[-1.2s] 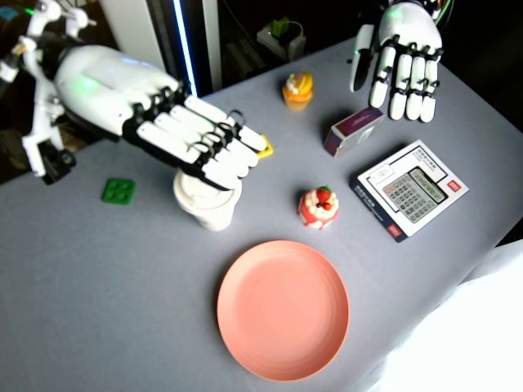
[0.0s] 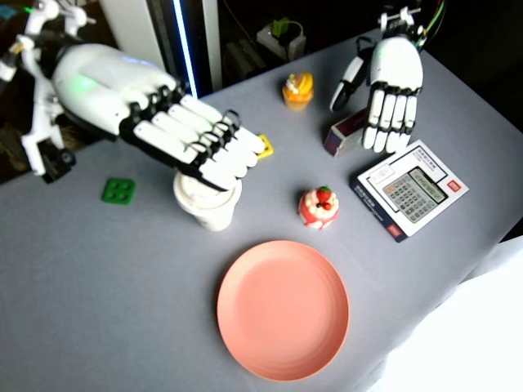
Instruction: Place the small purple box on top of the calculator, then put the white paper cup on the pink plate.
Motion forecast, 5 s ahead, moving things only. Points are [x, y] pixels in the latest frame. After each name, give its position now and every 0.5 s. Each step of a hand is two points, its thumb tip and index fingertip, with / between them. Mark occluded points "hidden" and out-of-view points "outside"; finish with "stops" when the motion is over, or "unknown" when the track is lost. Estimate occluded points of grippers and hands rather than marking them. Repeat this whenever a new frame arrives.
small purple box: [354, 131] [373, 132] [393, 132] [410, 149] [416, 170] stops
white paper cup: [208, 194] [208, 194] [208, 194] [208, 194] [208, 194] [208, 194] [208, 194] [208, 194] [214, 195] [240, 211] [255, 240]
left robot hand: [209, 145]/[262, 149] [209, 145]/[263, 149] [209, 145]/[263, 149] [208, 145]/[262, 151] [208, 147]/[262, 152] [208, 148]/[260, 156] [214, 160]/[262, 173] [217, 170]/[254, 192] [220, 178]/[246, 207] [244, 193]/[276, 226] [258, 217]/[301, 264]
right robot hand: [334, 109]/[367, 147] [356, 117]/[387, 144] [378, 126]/[408, 141] [395, 146]/[425, 158] [393, 162]/[444, 191] [390, 145]/[471, 175] [392, 121]/[483, 131] [390, 112]/[479, 116] [388, 110]/[475, 115] stops

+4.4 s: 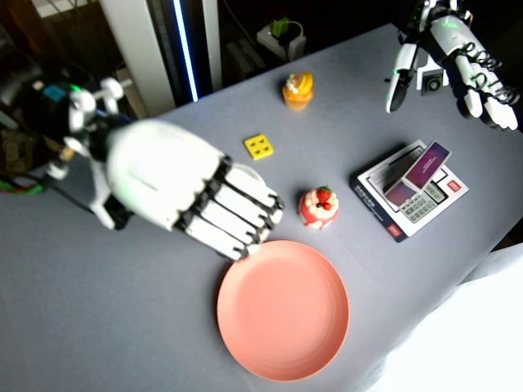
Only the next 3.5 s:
white paper cup: [237, 206] [252, 234] [266, 262] [281, 291] stops
left robot hand: [241, 188]/[271, 219] [255, 212]/[296, 257] [270, 237]/[321, 295] [284, 261]/[346, 332] [291, 225]/[365, 297] [272, 164]/[346, 203] [217, 104]/[248, 96] [164, 106]/[163, 59]
right robot hand: [390, 111]/[475, 116] [391, 111]/[474, 115] [391, 111]/[473, 114] [392, 110]/[472, 113] [390, 112]/[471, 113] [388, 101]/[475, 106] [387, 73]/[486, 88] [387, 49]/[493, 69]

